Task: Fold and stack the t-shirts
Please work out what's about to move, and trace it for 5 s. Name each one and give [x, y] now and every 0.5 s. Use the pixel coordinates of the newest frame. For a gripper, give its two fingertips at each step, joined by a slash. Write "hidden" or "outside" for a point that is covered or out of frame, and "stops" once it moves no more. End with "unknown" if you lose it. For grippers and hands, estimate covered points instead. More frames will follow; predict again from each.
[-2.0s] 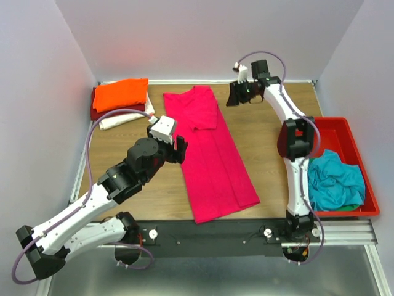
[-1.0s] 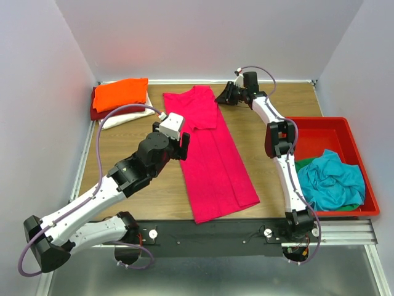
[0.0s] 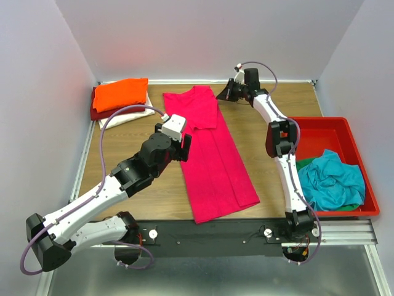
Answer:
robot's left gripper: [172, 136]/[190, 143] [171, 135]/[189, 142] [165, 134]/[185, 140] [170, 136]/[192, 146] [173, 140]/[195, 149] [173, 139]/[195, 147] [173, 137]/[195, 144] [171, 96]/[185, 92] [177, 93]/[189, 84] [178, 99]/[185, 93] [174, 99]/[177, 97]
robot's right gripper: [216, 97]/[216, 97] [208, 102]/[208, 102] [182, 115]/[188, 111] [221, 98]/[228, 94] [214, 100]/[219, 100] [214, 100]/[217, 101] [213, 101]/[215, 102] [226, 103]/[230, 104] [228, 114]/[233, 113] stops

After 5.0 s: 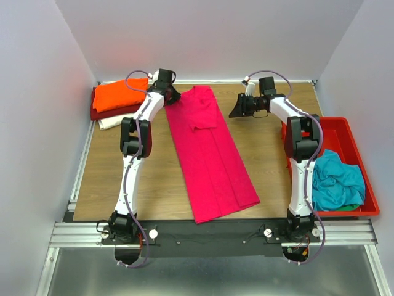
robot's left gripper: [174, 100]/[177, 97] [174, 99]/[175, 97] [174, 99]/[175, 97] [172, 99]/[173, 98] [169, 99]/[172, 95] [159, 79]/[170, 76] [175, 84]/[195, 100] [216, 180]/[216, 203] [212, 203]/[207, 223] [212, 206]/[206, 225] [210, 208]/[206, 222]
robot's right gripper: [229, 116]/[232, 116] [226, 119]/[230, 119] [222, 119]/[225, 119] [223, 120]/[223, 120] [222, 119]/[223, 120] [229, 114]/[233, 112] [239, 160]/[239, 140] [256, 207]/[246, 189] [252, 203]/[247, 194] [249, 197]/[248, 195] [250, 196]/[250, 195]

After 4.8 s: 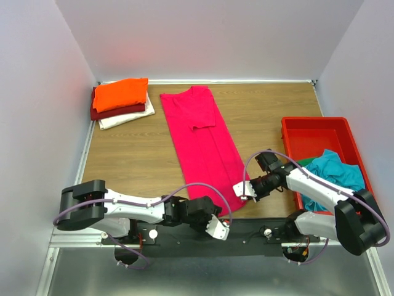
pink t-shirt: [206, 154] [205, 154] [205, 154] [205, 153] [204, 152] [204, 151] [203, 150] [203, 149] [202, 147] [201, 145] [200, 137]
robot's left gripper: [212, 208]/[207, 224] [208, 211]/[205, 221] [208, 216]/[207, 219] [208, 211]/[208, 213] [208, 211]/[207, 213] [207, 212]/[207, 213] [207, 209]/[207, 210] [207, 207]/[207, 208] [207, 207]/[207, 208] [205, 196]/[205, 197] [188, 157]/[189, 158]
robot's right gripper: [249, 196]/[248, 195] [249, 195]/[249, 195] [249, 196]/[249, 196] [247, 196]/[247, 196] [246, 196]/[246, 196] [245, 192]/[245, 192] [244, 190]/[244, 190] [244, 189]/[244, 189] [243, 187]/[243, 187] [240, 180]/[240, 180] [223, 144]/[223, 144]

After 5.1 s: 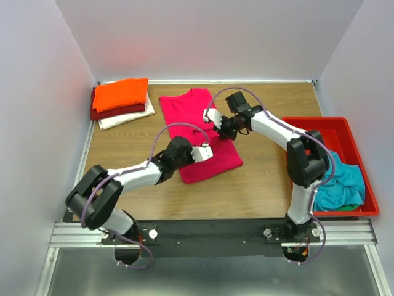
pink t-shirt: [200, 136] [199, 131] [199, 129] [199, 128] [198, 127] [197, 126] [196, 126] [198, 128] [207, 148] [207, 145] [205, 129]
robot's left gripper: [187, 152]/[187, 153] [184, 131]/[184, 132] [184, 127]/[185, 128] [155, 110]/[171, 118] [189, 136]/[196, 155] [193, 158]/[194, 176] [192, 161]/[193, 168] [193, 164]/[193, 164] [208, 185]/[208, 185] [202, 177]/[202, 177] [191, 126]/[191, 126]
robot's right gripper: [221, 138]/[221, 138] [218, 123]/[218, 123] [216, 119]/[216, 119] [217, 112]/[228, 103] [231, 156]/[228, 139] [232, 159]/[228, 145] [230, 154]/[229, 146] [231, 153]/[231, 153] [244, 178]/[244, 178] [234, 147]/[234, 147] [219, 117]/[219, 117]

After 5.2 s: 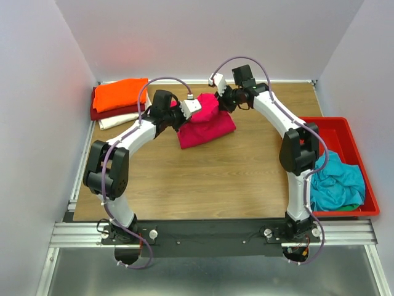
pink t-shirt: [204, 121] [203, 127] [205, 131] [209, 135] [213, 138] [210, 134] [208, 132] [206, 130] [206, 130] [207, 130] [212, 130]
robot's left gripper: [189, 121]/[189, 121] [194, 143]/[194, 143] [210, 184]/[210, 184] [209, 173]/[209, 173] [196, 125]/[196, 125] [187, 121]/[187, 121] [178, 116]/[182, 120] [154, 90]/[173, 95] [166, 129]/[181, 126] [175, 128]/[187, 124] [189, 128]/[189, 128]
robot's right gripper: [218, 108]/[218, 108] [228, 131]/[228, 131] [246, 173]/[246, 173] [246, 158]/[246, 158] [229, 116]/[229, 116] [222, 109]/[222, 109] [218, 107]/[222, 102] [222, 112]/[235, 103] [238, 134]/[247, 122] [242, 138]/[250, 126] [244, 138]/[251, 126]

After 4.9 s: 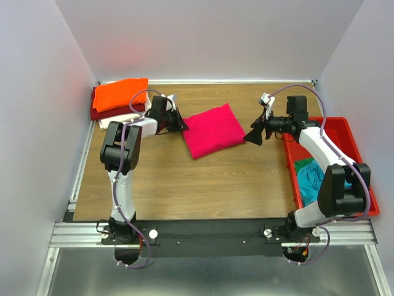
pink t-shirt: [212, 131] [206, 128] [175, 115] [163, 103] [152, 90] [144, 82] [140, 78] [134, 74] [127, 76] [122, 84] [119, 89]
robot's left gripper: [188, 128]/[188, 128] [187, 119]/[187, 119] [161, 101]/[161, 101] [147, 82]/[147, 82] [143, 66]/[143, 66] [137, 60]/[137, 60] [131, 53]/[131, 53] [125, 50]/[125, 50] [118, 49]/[118, 49] [111, 54]/[111, 54] [74, 76]/[95, 73]
robot's right gripper: [243, 138]/[250, 126] [246, 137]/[254, 126] [247, 137]/[254, 126] [246, 138]/[253, 126] [246, 139]/[252, 127] [246, 140]/[251, 129] [246, 140]/[251, 129] [246, 140]/[252, 129] [250, 138]/[256, 128] [251, 139]/[256, 129] [251, 141]/[257, 132]

